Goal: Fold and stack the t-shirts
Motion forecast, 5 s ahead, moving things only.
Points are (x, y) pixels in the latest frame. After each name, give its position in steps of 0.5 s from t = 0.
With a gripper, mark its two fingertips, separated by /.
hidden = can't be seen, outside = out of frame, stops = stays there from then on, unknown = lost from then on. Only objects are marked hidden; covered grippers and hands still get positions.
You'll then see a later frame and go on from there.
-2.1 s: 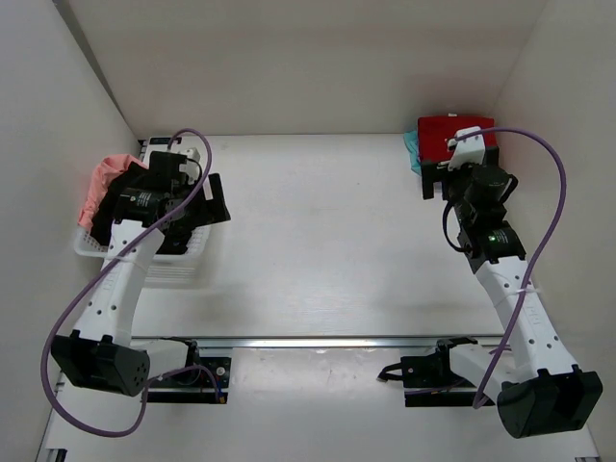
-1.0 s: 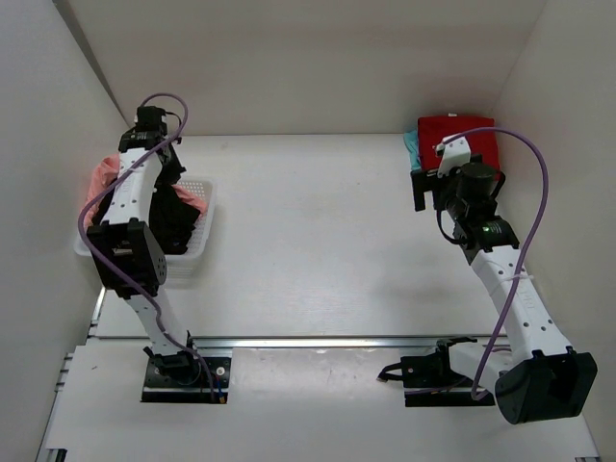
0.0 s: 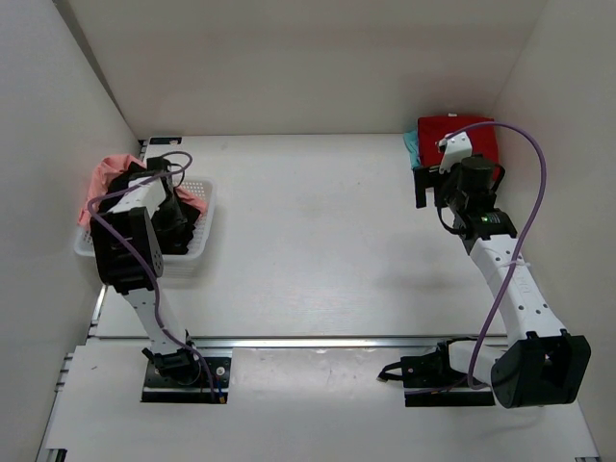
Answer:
black t-shirt: (146, 212) (175, 198) (249, 185) (256, 229) (260, 221) (267, 212) (297, 184) (371, 173) (343, 200) (319, 214) (319, 214)
robot's left gripper: (170, 238)/(176, 236) (179, 151)/(179, 151) (232, 95)/(232, 95) (275, 190)/(275, 190) (270, 170)/(270, 170) (277, 180)/(277, 180) (284, 139)/(284, 139) (319, 150)/(319, 150) (237, 155)/(242, 144) (263, 195)/(270, 186) (266, 186)/(273, 179)
robot's right gripper: (420, 186)/(457, 178) (419, 185)/(456, 177) (429, 188)/(468, 182) (385, 202)/(402, 196) (318, 231)/(338, 215) (304, 215)/(318, 203) (416, 130)/(416, 130) (488, 93)/(488, 93) (354, 98)/(371, 92) (404, 132)/(425, 127) (360, 244)/(377, 240)

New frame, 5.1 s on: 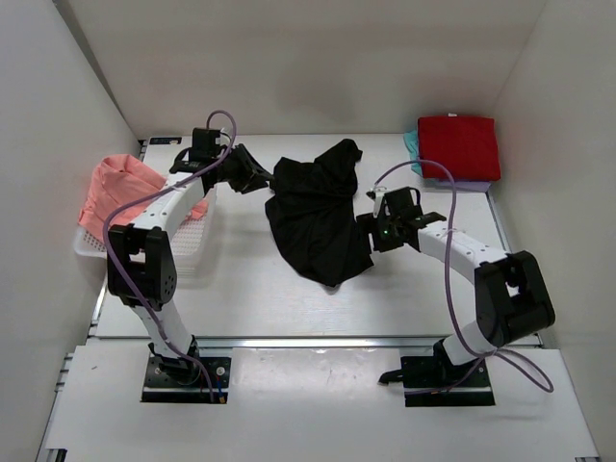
black t-shirt: (319, 214) (337, 216) (365, 222) (390, 227) (392, 227) (380, 219) (344, 212) (295, 213) (299, 213) (324, 208) (350, 198)
robot's left gripper: (266, 184)/(273, 177) (259, 179)/(264, 173) (279, 171)/(286, 164) (307, 199)/(317, 195) (299, 207)/(311, 203) (320, 220)/(320, 220) (248, 146)/(248, 146) (259, 194)/(259, 194) (248, 188)/(248, 188) (219, 156)/(219, 156) (207, 154)/(207, 154)
robot's right gripper: (358, 250)/(374, 246) (375, 252)/(375, 252) (449, 209)/(460, 210) (449, 229)/(461, 231) (448, 242)/(461, 245) (438, 249)/(458, 253) (428, 260)/(449, 265) (382, 250)/(401, 252) (361, 241)/(361, 241) (440, 167)/(440, 167) (517, 155)/(517, 155)

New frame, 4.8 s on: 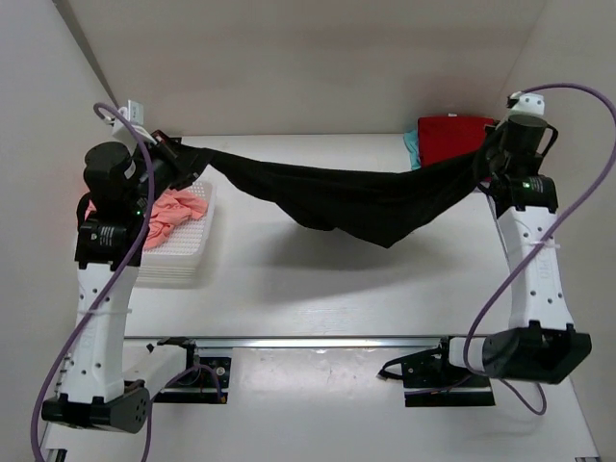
black t-shirt: (348, 196) (351, 199) (314, 221) (304, 224) (300, 225) (300, 225) (295, 222) (305, 205) (329, 187) (327, 144) (325, 140)
robot's left gripper: (210, 151)/(210, 151) (207, 154)/(207, 154) (221, 169)/(221, 169) (232, 202)/(232, 202) (233, 203)/(233, 203) (232, 209)/(232, 209) (230, 194)/(230, 194) (201, 94)/(201, 94) (195, 63)/(195, 63) (224, 60)/(224, 60) (227, 113)/(227, 113)
robot's right gripper: (485, 152)/(485, 152) (504, 154)/(504, 154) (467, 162)/(479, 166) (354, 240)/(356, 240) (322, 262)/(329, 260) (327, 267)/(327, 267) (352, 207)/(352, 207) (462, 132)/(462, 132) (466, 103)/(466, 103) (430, 89)/(430, 89) (439, 128)/(439, 128)

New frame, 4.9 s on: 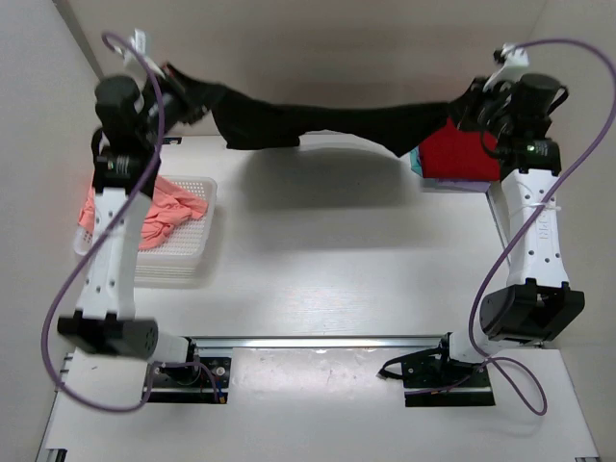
black t-shirt: (325, 123) (322, 209) (325, 238) (327, 250) (329, 248) stops
robot's left gripper: (223, 88)/(223, 88) (247, 255)/(247, 255) (252, 271)/(252, 271) (251, 248)/(251, 248) (253, 227)/(254, 226) (257, 185)/(263, 179) (268, 157)/(277, 150) (262, 178)/(272, 172) (276, 179)/(286, 173) (285, 181)/(285, 181) (275, 179)/(275, 179)
robot's right gripper: (446, 107)/(446, 107) (415, 252)/(415, 252) (417, 281)/(417, 281) (424, 288)/(424, 288) (430, 281)/(430, 281) (428, 252)/(441, 259) (422, 230)/(435, 237) (419, 226)/(435, 234) (419, 222)/(437, 235) (423, 202)/(433, 209) (427, 205)/(427, 205)

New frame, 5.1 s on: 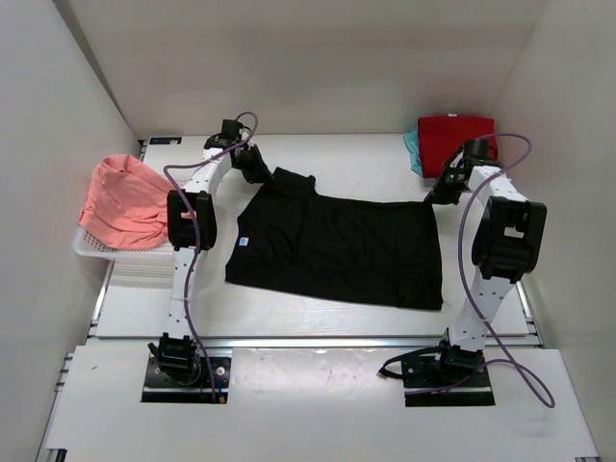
black t-shirt: (331, 245) (330, 251) (331, 262) (335, 265) (335, 265) (336, 263) (333, 248) (313, 243) stops
robot's left gripper: (276, 181)/(276, 181) (269, 182)/(269, 182) (256, 213)/(256, 213) (254, 239)/(257, 237) (266, 239)/(270, 237) (276, 261)/(276, 261) (295, 188)/(295, 188) (299, 171)/(304, 170) (270, 180)/(282, 177) (262, 317)/(275, 313) (274, 317)/(281, 314)
robot's right gripper: (427, 199)/(427, 199) (434, 217)/(434, 217) (431, 250)/(431, 250) (430, 261)/(435, 264) (421, 245)/(423, 246) (411, 258)/(411, 258) (362, 289)/(362, 289) (320, 288)/(320, 288) (345, 270)/(354, 270) (355, 315)/(371, 317) (343, 316)/(351, 317)

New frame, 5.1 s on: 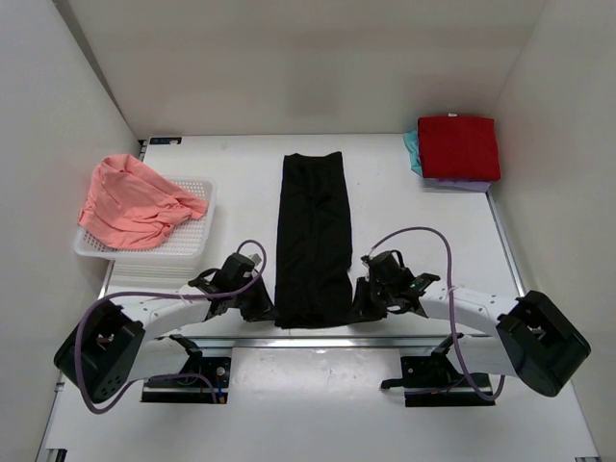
black t-shirt: (313, 242) (317, 255) (313, 228) (312, 218) (312, 218) (312, 218) (313, 219) (314, 232) (312, 269) (311, 248) (314, 231)
robot's left gripper: (278, 317)/(279, 316) (277, 324)/(277, 324) (285, 235)/(285, 235) (272, 212)/(281, 204) (264, 235)/(275, 224) (262, 256)/(275, 248) (270, 257)/(270, 257) (274, 289)/(274, 289) (269, 311)/(269, 311) (266, 245)/(266, 245) (260, 199)/(270, 188)
robot's right gripper: (348, 320)/(348, 320) (353, 335)/(353, 335) (356, 256)/(356, 256) (350, 215)/(358, 217) (347, 262)/(359, 265) (337, 269)/(349, 274) (334, 269)/(334, 269) (347, 292)/(347, 292) (358, 317)/(358, 317) (352, 252)/(352, 252) (349, 200)/(367, 207)

